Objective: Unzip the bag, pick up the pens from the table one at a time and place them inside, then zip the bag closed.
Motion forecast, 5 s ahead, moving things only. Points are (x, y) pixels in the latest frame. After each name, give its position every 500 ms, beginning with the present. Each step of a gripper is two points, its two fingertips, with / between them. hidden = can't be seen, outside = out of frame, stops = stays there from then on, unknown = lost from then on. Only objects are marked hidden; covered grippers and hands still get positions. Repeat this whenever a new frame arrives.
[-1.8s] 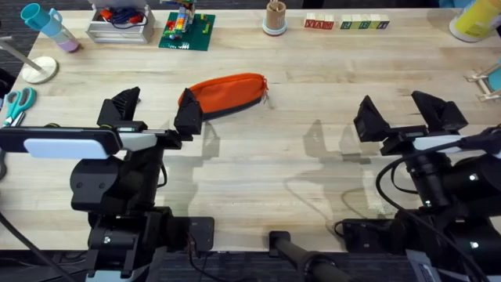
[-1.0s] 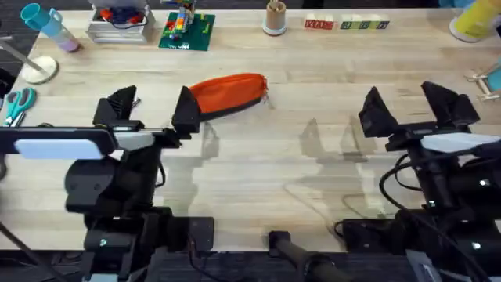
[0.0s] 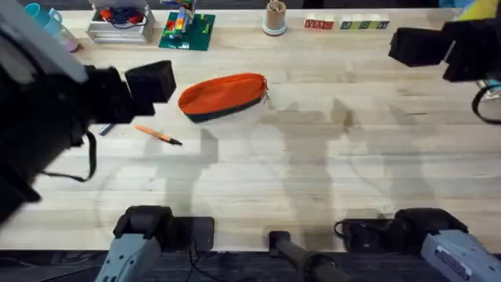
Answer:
robot's left gripper: (95, 66)/(154, 65) (109, 56)/(164, 58) (119, 55)/(165, 60) (154, 56)/(181, 68) (167, 69)/(187, 82) (171, 78)/(183, 103) (176, 75)/(186, 106) (179, 80)/(188, 109) (183, 75)/(192, 105) (190, 83)/(195, 103) (193, 92)/(193, 93)
robot's right gripper: (400, 35)/(454, 31) (382, 31)/(431, 28) stops

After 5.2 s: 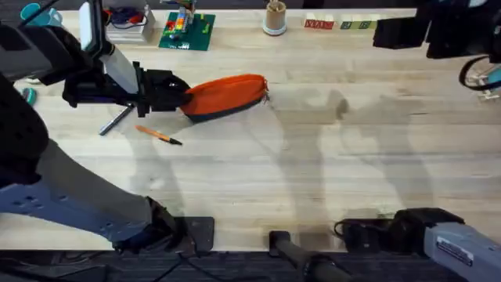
robot's right gripper: (381, 32)/(431, 28) (354, 53)/(393, 34) (343, 71)/(375, 48) (332, 79)/(355, 50) (316, 86)/(333, 63) (298, 78)/(308, 57) (288, 79)/(295, 57) (274, 86)/(280, 64) (268, 92)/(273, 70) (266, 97)/(270, 76) (260, 101)/(265, 81)

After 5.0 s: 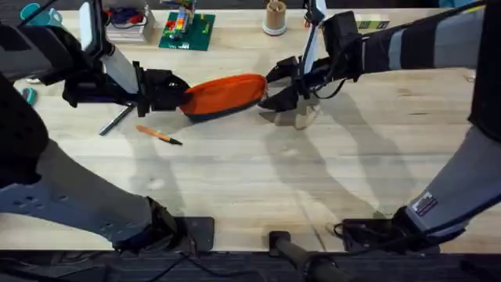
robot's right gripper: (260, 101)/(265, 81) (260, 93)/(267, 77) (263, 87)/(266, 81) (265, 83)/(265, 83) (262, 71)/(262, 71) (260, 68)/(260, 68) (254, 66)/(254, 66) (242, 71)/(242, 71) (227, 82)/(227, 82) (215, 85)/(215, 85) (204, 89)/(204, 89)

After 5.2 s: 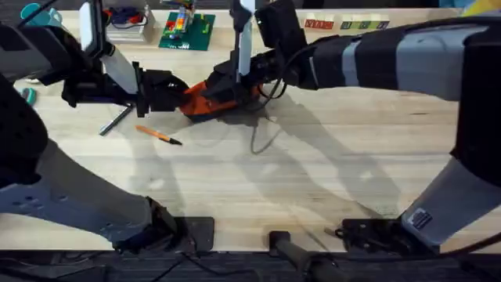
robot's right gripper: (201, 91)/(201, 91) (196, 92)/(196, 92) (189, 93)/(189, 93) (186, 95)/(186, 95) (184, 99)/(184, 99) (182, 100)/(182, 99) (166, 121)/(179, 97) (166, 117)/(180, 99) (180, 80)/(195, 66) (218, 72)/(234, 58) (260, 73)/(280, 53)

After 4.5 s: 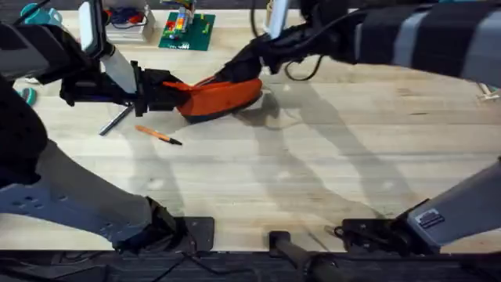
robot's left gripper: (190, 92)/(190, 92) (190, 92)/(190, 92) (188, 77)/(195, 108) (185, 79)/(192, 110) (162, 61)/(175, 98) (143, 53)/(170, 88) (134, 52)/(171, 81) stops
robot's right gripper: (218, 72)/(234, 58) (260, 73)/(280, 53) (271, 76)/(292, 51) (274, 76)/(296, 51) (282, 87)/(298, 55) (290, 78)/(301, 36) (289, 87)/(288, 38) (276, 76)/(276, 72) (255, 68)/(255, 68) (243, 69)/(243, 69) (246, 65)/(246, 65)

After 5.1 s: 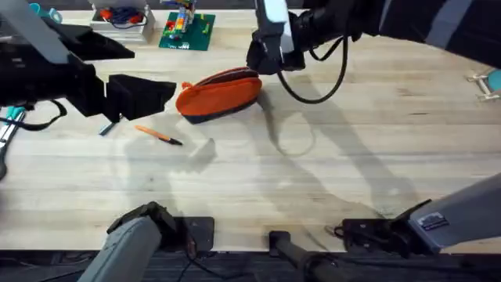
robot's left gripper: (134, 55)/(172, 81) (136, 57)/(173, 82) (136, 57)/(173, 82) (136, 57)/(173, 82) (136, 57)/(173, 82) (136, 57)/(173, 82) (136, 57)/(173, 82) (135, 57)/(172, 82) (95, 83)/(142, 85) (63, 72)/(118, 76) (87, 96)/(127, 105)
robot's right gripper: (247, 63)/(247, 63) (244, 75)/(244, 75) (243, 83)/(243, 83) (246, 99)/(241, 66) (246, 99)/(241, 66) (246, 94)/(244, 60) (262, 80)/(264, 42) (279, 98)/(283, 62) (283, 106)/(288, 75) stops

